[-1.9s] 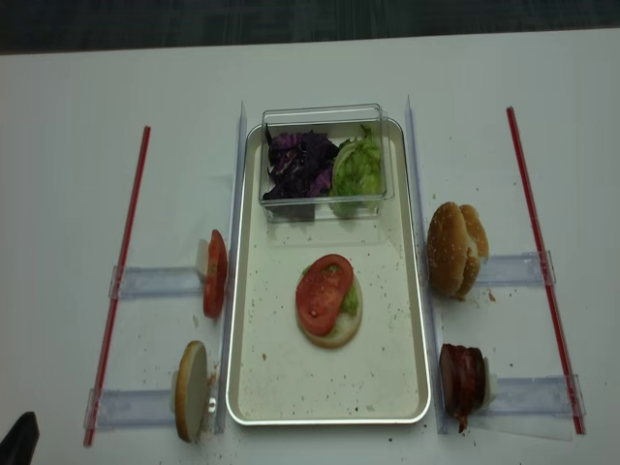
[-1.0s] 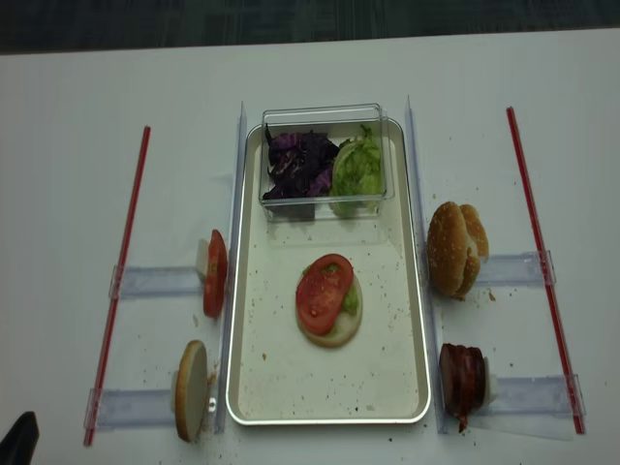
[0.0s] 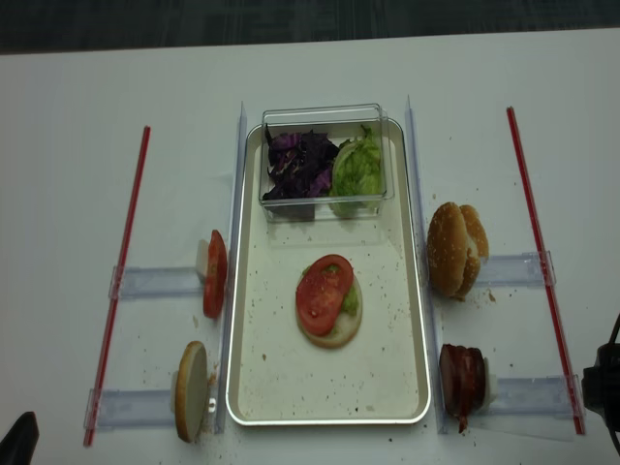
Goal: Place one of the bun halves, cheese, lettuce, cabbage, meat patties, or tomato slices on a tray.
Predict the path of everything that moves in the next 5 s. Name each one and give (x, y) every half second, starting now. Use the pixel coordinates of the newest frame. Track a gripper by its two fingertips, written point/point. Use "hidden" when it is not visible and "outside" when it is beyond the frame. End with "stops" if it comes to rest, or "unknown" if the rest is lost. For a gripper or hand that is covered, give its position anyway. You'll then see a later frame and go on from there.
right gripper: (603, 424)/(618, 418) (584, 421)/(618, 416) (575, 399)/(618, 393) (566, 376)/(618, 370) (548, 360)/(609, 354) (520, 350)/(586, 345) (492, 340)/(564, 336) (443, 358)/(515, 350) (407, 391)/(480, 378) (416, 390)/(476, 380) (437, 382)/(463, 379)

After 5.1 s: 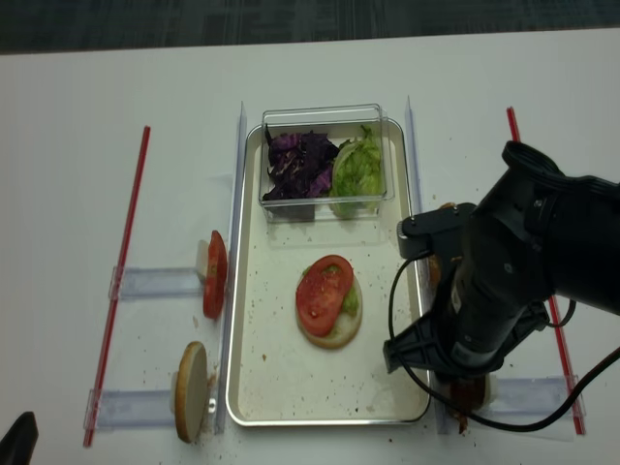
round pinkish meat slice: (450, 379) (450, 379) (449, 363) (449, 344) (449, 326) (449, 307) (471, 295) (488, 275) (461, 257) (408, 256) (356, 255)
right gripper: (441, 381)/(460, 379) (445, 380)/(457, 378) (444, 360)/(456, 358) (445, 341)/(458, 339) (447, 321)/(459, 319) (448, 301)/(461, 299) (469, 291)/(481, 289) (485, 271)/(497, 269) (460, 253)/(472, 253) (408, 252)/(419, 255) (356, 252)/(366, 256)

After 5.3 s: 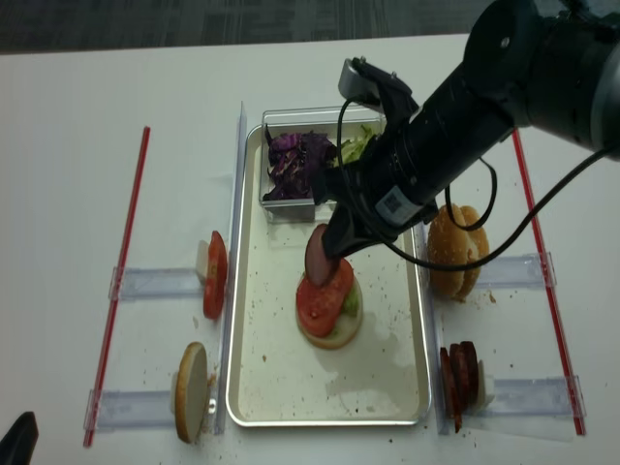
round pinkish meat slice: (322, 255) (321, 266) (320, 278) (321, 285) (325, 289) (331, 292) stops
right gripper: (323, 251)/(332, 258) (322, 261)/(331, 268) (321, 272)/(330, 279) (318, 279)/(334, 284) (311, 284)/(346, 287) (303, 281)/(361, 284) (301, 265)/(360, 268) (298, 249)/(360, 251) (318, 241)/(382, 238) (354, 238)/(424, 228) (424, 231)/(500, 212)

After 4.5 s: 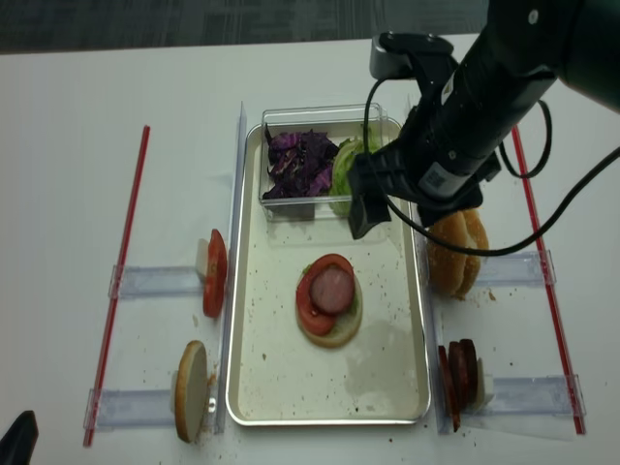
right gripper: (356, 238)/(425, 228) (426, 231)/(502, 211) (469, 216)/(547, 207) (537, 204)/(617, 205) (546, 249)/(618, 243) (570, 366)/(618, 361) (601, 421)/(618, 417) outside outside outside outside

